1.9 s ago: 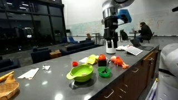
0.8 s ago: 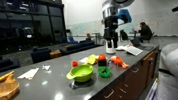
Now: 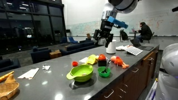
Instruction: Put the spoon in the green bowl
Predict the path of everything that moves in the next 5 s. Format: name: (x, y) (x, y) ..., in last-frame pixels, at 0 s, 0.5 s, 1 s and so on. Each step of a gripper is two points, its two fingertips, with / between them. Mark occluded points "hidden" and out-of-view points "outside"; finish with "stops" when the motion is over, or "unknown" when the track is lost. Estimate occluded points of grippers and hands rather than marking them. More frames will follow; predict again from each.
gripper: (106, 48)/(96, 47) (109, 49)/(99, 48) (116, 50)/(106, 49) (116, 50)/(106, 49) (116, 52)/(106, 50) (115, 56)/(106, 54) (115, 60)/(105, 58) (113, 63)/(105, 61) (111, 64)/(103, 61) (112, 66)/(104, 63) (110, 67)/(106, 65)

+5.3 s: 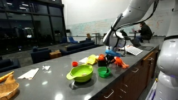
black spoon: (107, 68) (107, 68) (105, 66) (99, 62) (92, 58) (86, 59) (83, 62) (83, 68) (83, 71) stops
gripper: (108, 66)/(107, 66) (107, 66)/(106, 66) (104, 63)/(103, 63) (98, 56)/(98, 56) (90, 51)/(90, 51) (83, 51)/(83, 51) (81, 54)/(81, 54) (82, 63)/(81, 63) (83, 69)/(81, 69) (87, 72)/(81, 72) (87, 68)/(79, 70)

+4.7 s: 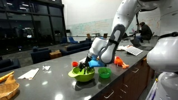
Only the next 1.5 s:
gripper: (88, 71)/(80, 71) (87, 66)/(78, 68) (92, 57)/(84, 59) (105, 42)/(97, 44)

